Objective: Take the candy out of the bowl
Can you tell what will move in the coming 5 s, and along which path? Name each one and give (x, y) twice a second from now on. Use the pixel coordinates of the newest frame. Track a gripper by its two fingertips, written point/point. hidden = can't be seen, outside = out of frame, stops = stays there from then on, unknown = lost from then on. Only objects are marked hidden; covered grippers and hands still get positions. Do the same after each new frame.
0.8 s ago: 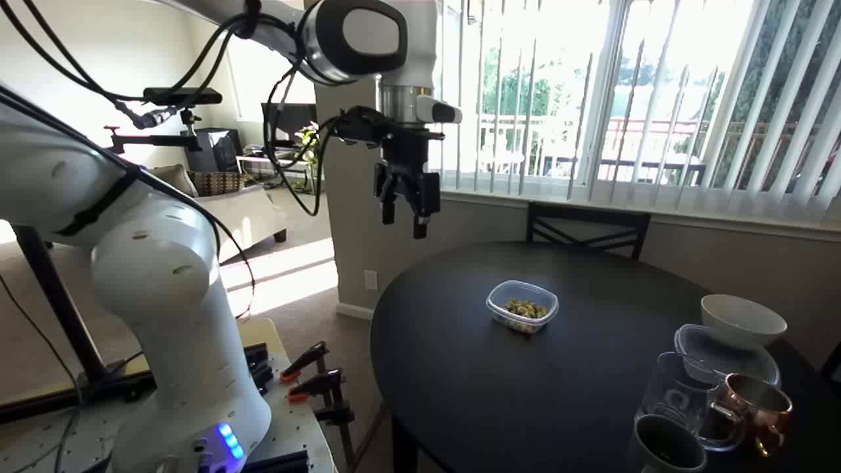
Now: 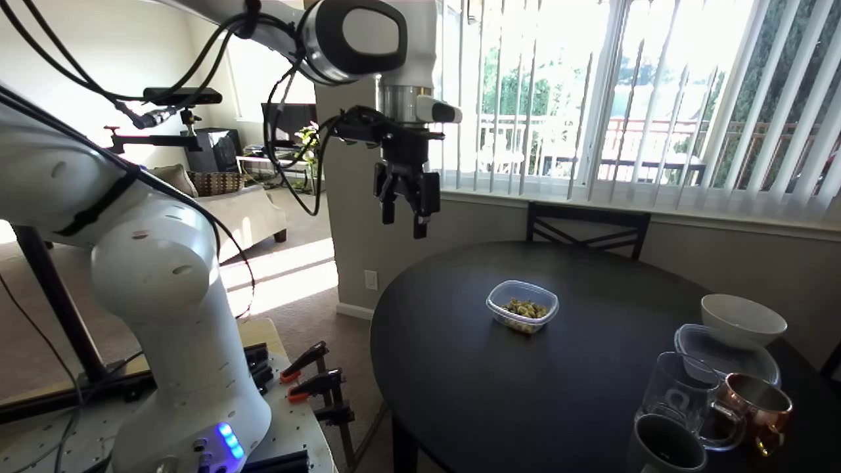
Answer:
gripper: (418, 238)/(390, 226) (464, 204)/(430, 200) (519, 220)/(484, 214) (540, 250)/(503, 244) (549, 242)/(514, 239) (557, 258)/(520, 254) (575, 291)/(538, 287) (560, 303)/(527, 294) (556, 305)/(534, 297) (548, 303)/(537, 298) (559, 309)/(531, 298)

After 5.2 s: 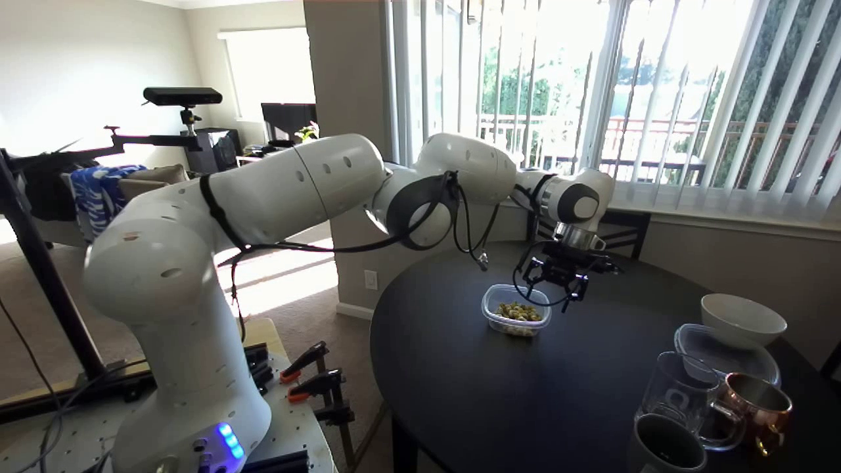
clear plastic bowl: (516, 310) (511, 309) (506, 310) (519, 300) (543, 292) (567, 289) (600, 279) (622, 274) (631, 272) (640, 275) (646, 275)
gold-wrapped candies: (518, 315) (513, 314) (507, 315) (520, 306) (546, 299) (569, 296) (598, 289) (611, 294) (606, 301) (593, 315) (592, 323)
gripper: (562, 313)/(529, 300) (546, 327)/(527, 319) (536, 322)/(533, 321) (548, 309)/(545, 308) (569, 290)/(566, 289) (587, 285)/(584, 284) (614, 270)/(611, 270) (628, 264)/(626, 265) (632, 253)/(630, 255) (638, 256)/(636, 257) (641, 256)/(639, 258)

